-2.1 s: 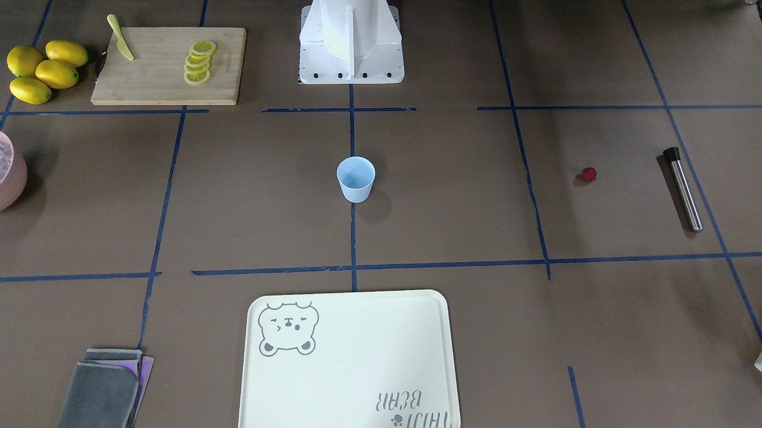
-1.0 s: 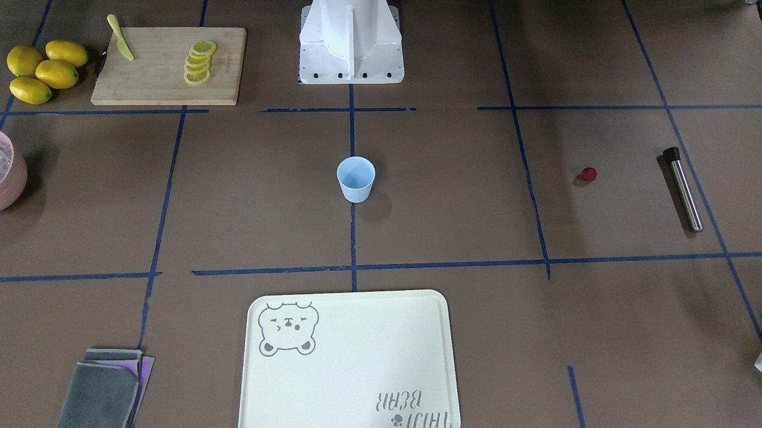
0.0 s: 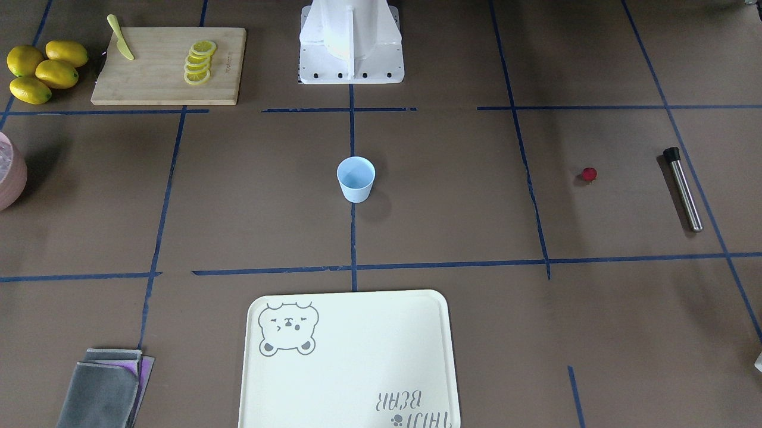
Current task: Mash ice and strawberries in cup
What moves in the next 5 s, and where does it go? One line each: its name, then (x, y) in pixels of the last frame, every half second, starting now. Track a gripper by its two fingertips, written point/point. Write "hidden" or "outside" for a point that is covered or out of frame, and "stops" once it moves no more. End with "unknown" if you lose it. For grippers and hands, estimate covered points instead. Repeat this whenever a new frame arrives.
clear ice cube: hidden hidden hidden hidden hidden (8, 188) (163, 176) (327, 163) (342, 171) (351, 178) (353, 182)
robot's right gripper: outside outside outside outside outside (9, 187)/outside (179, 181)/(166, 185) (337, 166)/(325, 167) (366, 164)/(356, 165) (374, 163)/(340, 165) (337, 167)/(290, 171)

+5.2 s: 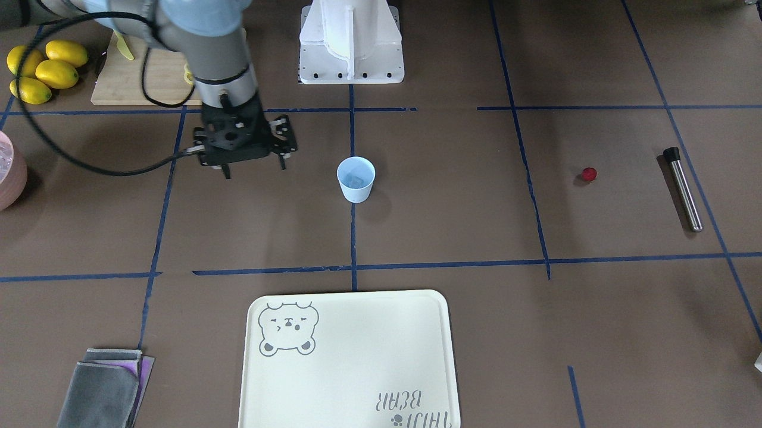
robot's right gripper: (283, 169)/(233, 177) (113, 164)/(57, 181) (8, 148)/outside outside outside outside outside outside outside outside (52, 179)/(38, 182)

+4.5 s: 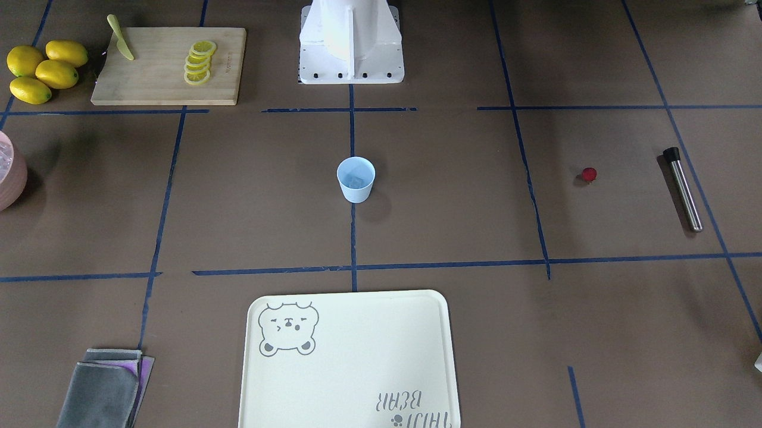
clear ice cube: hidden (121, 178) (199, 172) (330, 161) (347, 169) (353, 179) (357, 184) stops
robot's right gripper: outside (49, 179)/(34, 182) (241, 175)/(229, 177) (345, 166)/(334, 166) (360, 169)/(349, 169) (378, 163)/(334, 164) (358, 172)/(311, 174) (247, 191)/(192, 199) (71, 190)/(11, 208) outside outside

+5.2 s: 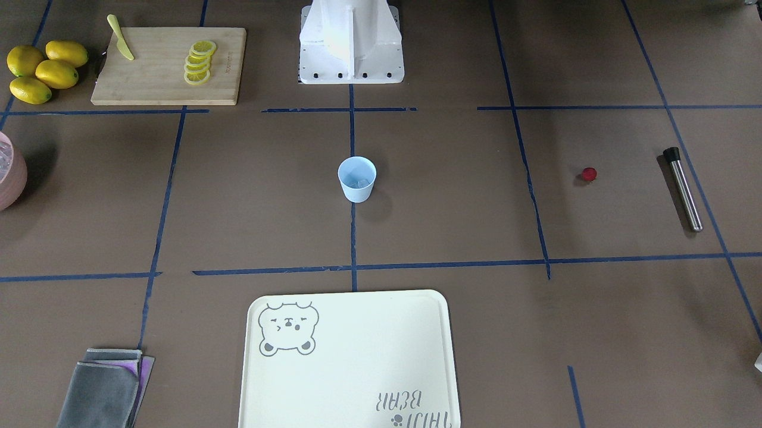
clear ice cube: hidden hidden hidden hidden hidden hidden hidden (204, 202) (268, 189) (331, 175) (363, 172)
robot's right gripper: outside outside outside outside outside outside (67, 210)/(54, 212) (240, 199)/(226, 199) (368, 176)/(355, 175) (377, 172)/(366, 172) (372, 175)/(354, 173)

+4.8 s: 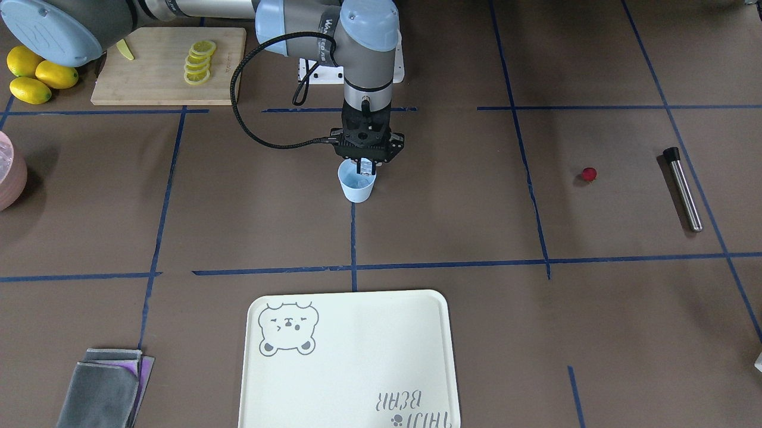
clear ice cube: (366, 168) (361, 177) (357, 183) stops
robot's left gripper: outside outside outside outside outside outside outside/(760, 165) (707, 172)/(663, 166) (638, 172)/(599, 170) (617, 174)/(580, 173) (609, 173)/(574, 172)
robot's right gripper: (373, 174)/(361, 173) (378, 172)/(344, 170) (372, 174)/(326, 173) (249, 200)/(194, 204) (26, 200)/outside outside outside stops

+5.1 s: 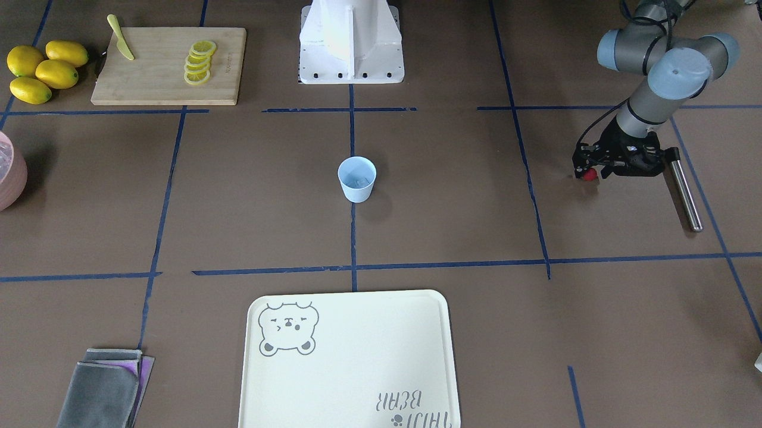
red strawberry: (588, 175) (587, 167) (551, 156) (492, 144) (435, 133) (388, 145) (358, 162) (356, 181) stops
robot's left gripper: (608, 173)/(574, 173) (592, 172)/(579, 172) (583, 143)/(569, 143) (534, 125)/(519, 124) (437, 135)/(421, 135) (374, 151)/(358, 152) (370, 151)/(347, 153) (381, 147)/(336, 150) (422, 155)/(377, 155) (564, 174)/(518, 169) (701, 164)/(652, 160)

